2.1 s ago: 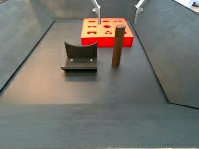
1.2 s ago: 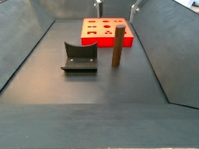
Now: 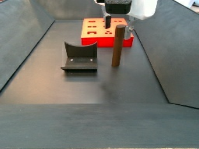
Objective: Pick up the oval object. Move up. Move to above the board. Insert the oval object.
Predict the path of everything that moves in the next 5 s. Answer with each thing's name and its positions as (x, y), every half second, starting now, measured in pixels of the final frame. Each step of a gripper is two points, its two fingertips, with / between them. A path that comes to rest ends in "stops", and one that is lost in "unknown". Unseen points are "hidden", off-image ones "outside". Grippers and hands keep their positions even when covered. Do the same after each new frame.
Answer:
brown oval peg: (118, 45) (118, 45) (117, 46) (119, 42) (122, 28) (130, 14) (131, 7) (121, 3) (114, 1) hidden hidden
gripper: (108, 29)/(126, 38) (114, 31)/(122, 36) (113, 31)/(121, 35) (113, 28)/(122, 32) (117, 13)/(126, 16) outside outside outside outside outside outside

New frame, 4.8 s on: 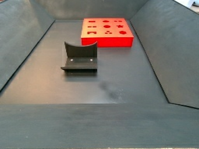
brown oval peg: hidden (111, 0) (111, 1) (111, 1) (107, 4) (108, 6) (103, 7) (102, 8) (103, 8) (105, 9) (107, 10)

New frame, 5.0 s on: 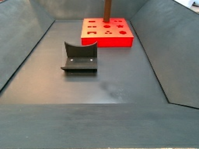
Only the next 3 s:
brown oval peg: (107, 10) (107, 10) (107, 10) (107, 10) (106, 12) (106, 14) (106, 14)
gripper: outside outside outside outside (105, 0)/(106, 2) (104, 4)/(105, 6) (104, 4)/(105, 6)

